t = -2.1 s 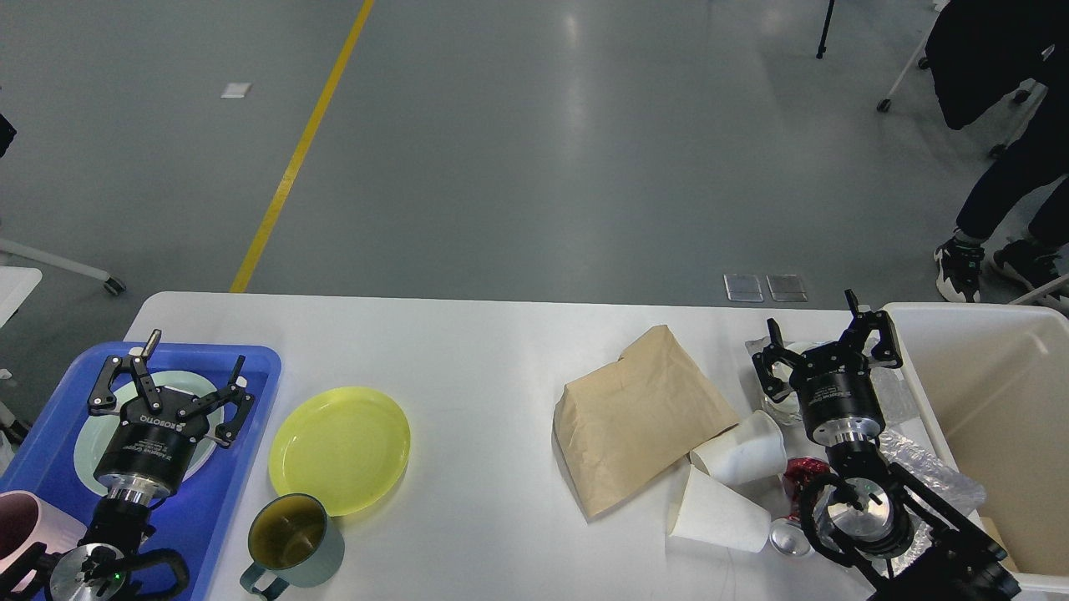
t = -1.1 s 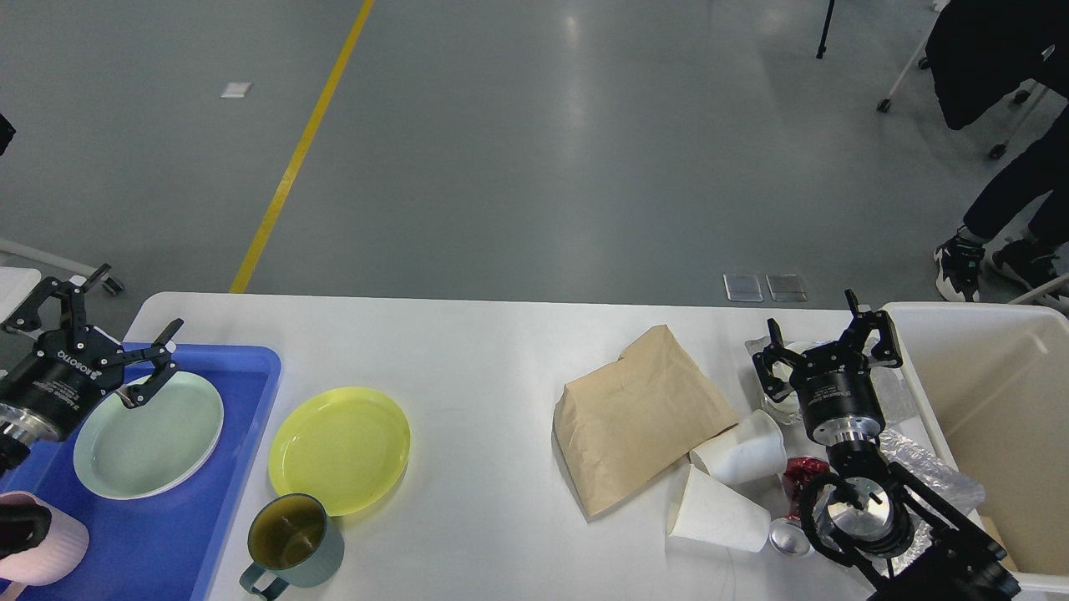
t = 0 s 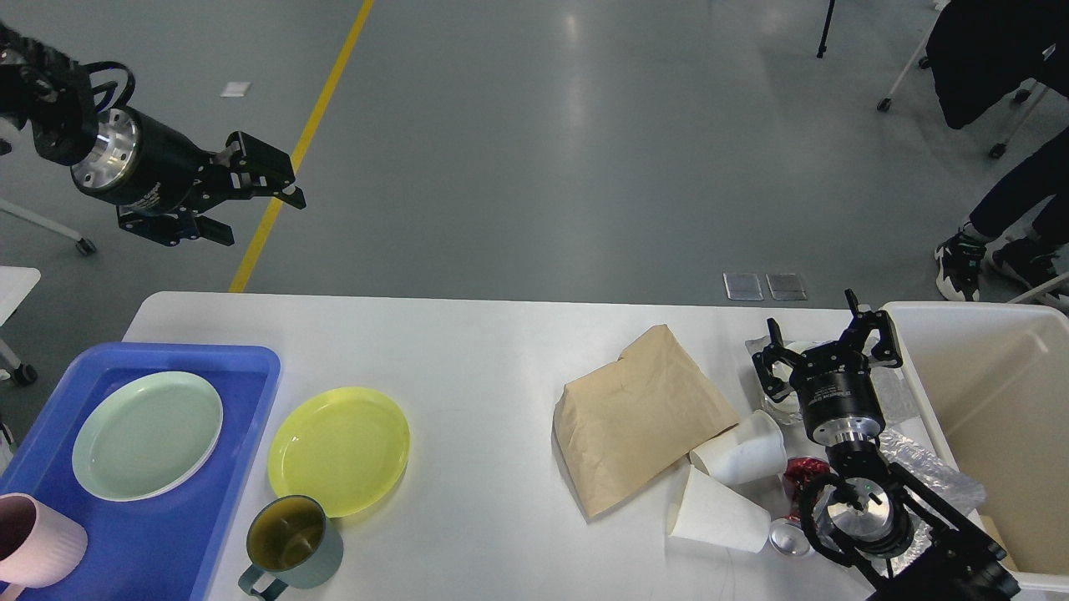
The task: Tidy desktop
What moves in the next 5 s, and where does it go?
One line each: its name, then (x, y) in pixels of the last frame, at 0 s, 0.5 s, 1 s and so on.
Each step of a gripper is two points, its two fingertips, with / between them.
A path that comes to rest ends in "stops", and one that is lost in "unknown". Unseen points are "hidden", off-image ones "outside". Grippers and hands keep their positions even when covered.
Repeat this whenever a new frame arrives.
dark teal mug: (294, 544) (294, 544) (294, 544) (294, 544) (294, 544) (294, 544) (289, 539) (272, 524) (256, 508) (201, 431) (147, 415)
robot's left gripper: (301, 200)/(232, 231) (343, 301)/(240, 301) (324, 333)/(220, 343) (313, 416)/(233, 430) (293, 504)/(221, 513) (287, 541)/(218, 548) (278, 551)/(237, 556) (256, 558)/(256, 558) (227, 526)/(227, 526) (175, 430)/(175, 430) (101, 416)/(101, 416)

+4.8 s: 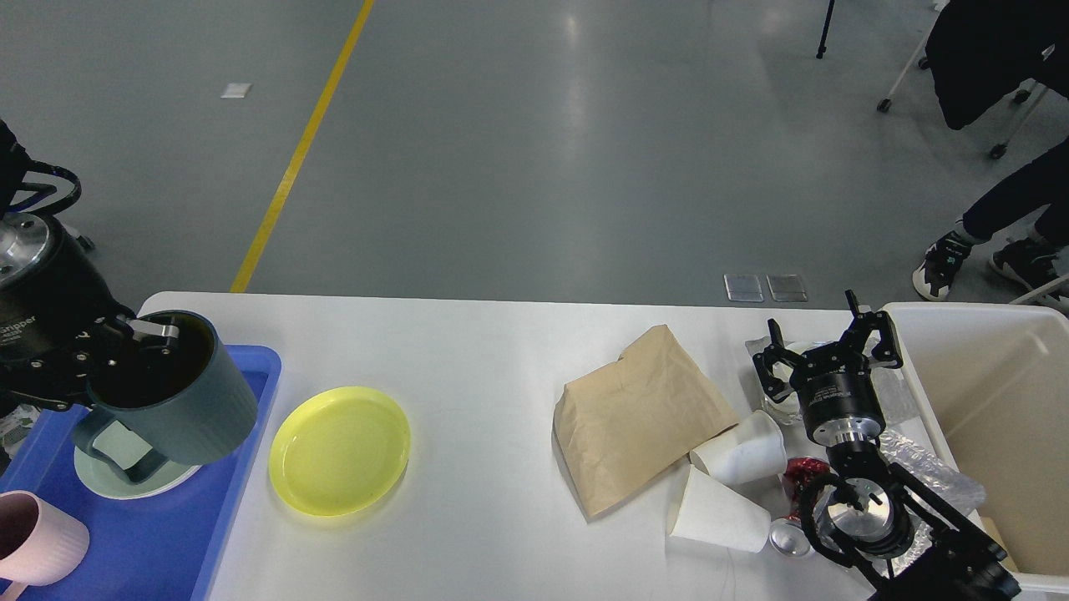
dark teal mug: (170, 394) (114, 446) (105, 521) (113, 542) (120, 549) stops
robot's left gripper: (146, 415)/(146, 415) (78, 472)/(78, 472) (72, 542)/(72, 542) (97, 563)/(86, 568) (119, 554)/(36, 592) (74, 541)/outside (47, 446)/outside (181, 325)/(57, 334) (335, 332)/(229, 328) (331, 353)/(237, 366) (357, 390)/(277, 410)

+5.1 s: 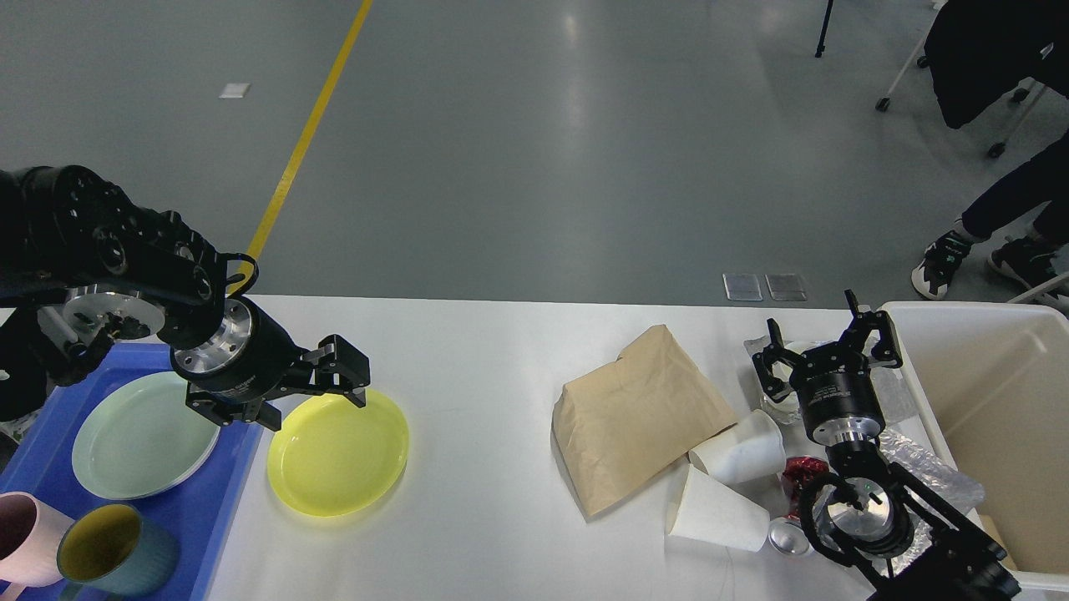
yellow plate: (341, 451) (341, 451) (341, 451) (341, 451) (342, 448) (345, 416) (348, 361) (352, 306) (297, 297) (170, 360) (116, 397)
robot's left gripper: (357, 396)/(279, 416) (363, 412)/(308, 457) (318, 469)/(274, 526) (317, 485)/(292, 524) (304, 504)/(300, 511) (304, 512)/(304, 512) (273, 454)/(273, 454) (260, 351)/(260, 351) (231, 323)/(231, 323) (78, 393)/(78, 393) (34, 442)/(34, 442)

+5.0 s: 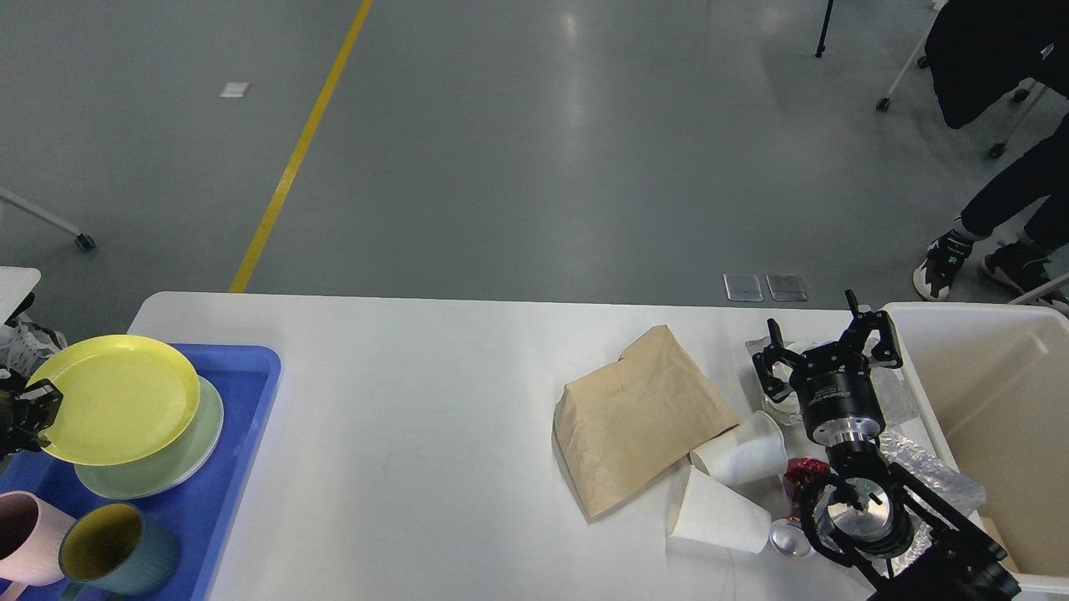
yellow plate: (114, 399) (135, 417) (145, 430) stops
robot's left gripper: (31, 443)/(31, 443) (67, 445)/(33, 469) (81, 422)/(20, 471) (99, 288)/(66, 351) (155, 162)/(194, 229) (141, 236)/(215, 273) (126, 254)/(205, 284) (155, 250)/(233, 273) (170, 259)/(246, 284) (195, 279)/(269, 303) (196, 279)/(270, 302)

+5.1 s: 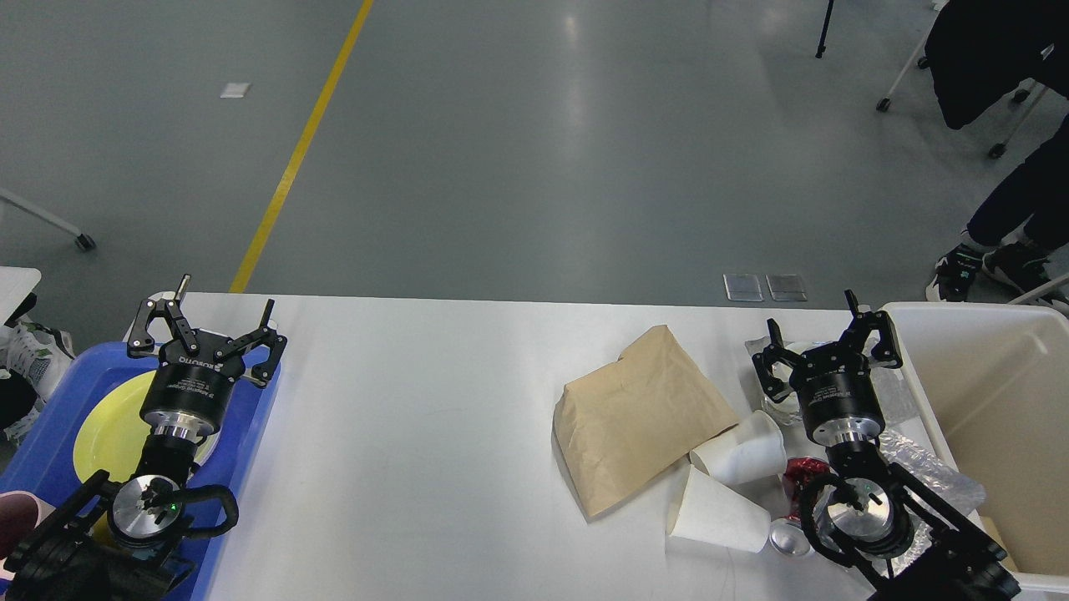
robot's right gripper: (841, 287)/(771, 314) (841, 287)/(771, 314) (845, 281)/(774, 308) (909, 243)/(830, 267) (876, 261)/(801, 287) (844, 276)/(774, 306) (842, 237)/(773, 271) (836, 235)/(769, 274) (792, 203)/(758, 265) (733, 215)/(769, 261) (726, 278)/(809, 280)

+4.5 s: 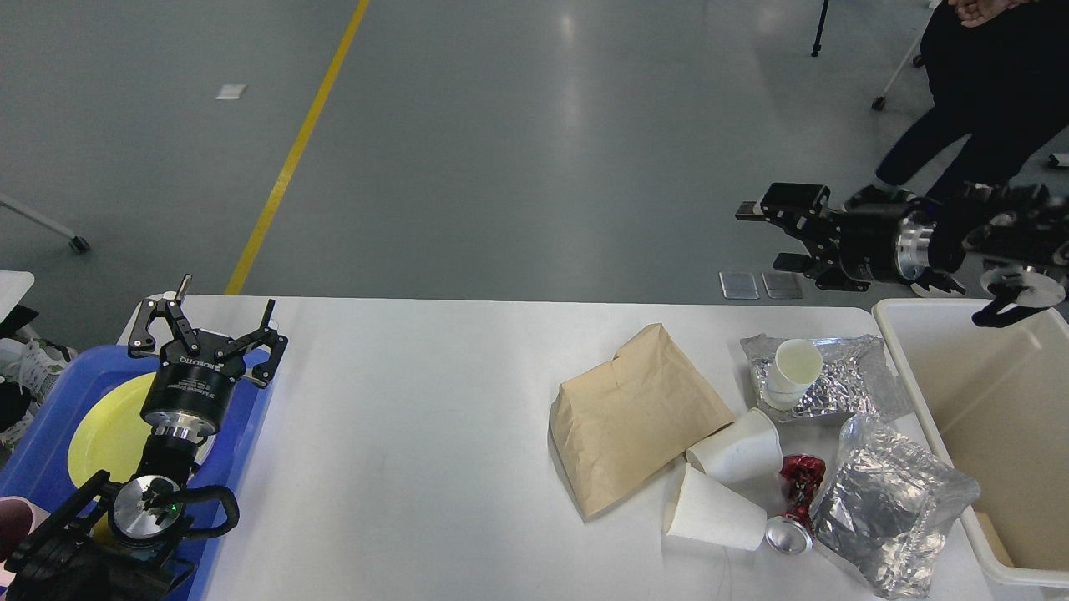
brown paper bag: (641, 419) (641, 419) (641, 419) (641, 419) (641, 419) (641, 419) (640, 422) (634, 437) (611, 421) (597, 377) (686, 300)
robot's right gripper: (731, 216)/(768, 261) (727, 278)/(810, 279) (763, 314)/(864, 304) (636, 321)/(722, 342) (573, 354)/(629, 398) (582, 364)/(623, 413) (593, 392)/(621, 423) (591, 418)/(591, 418) (573, 400)/(573, 400) (559, 359)/(559, 359) (645, 290)/(645, 290)

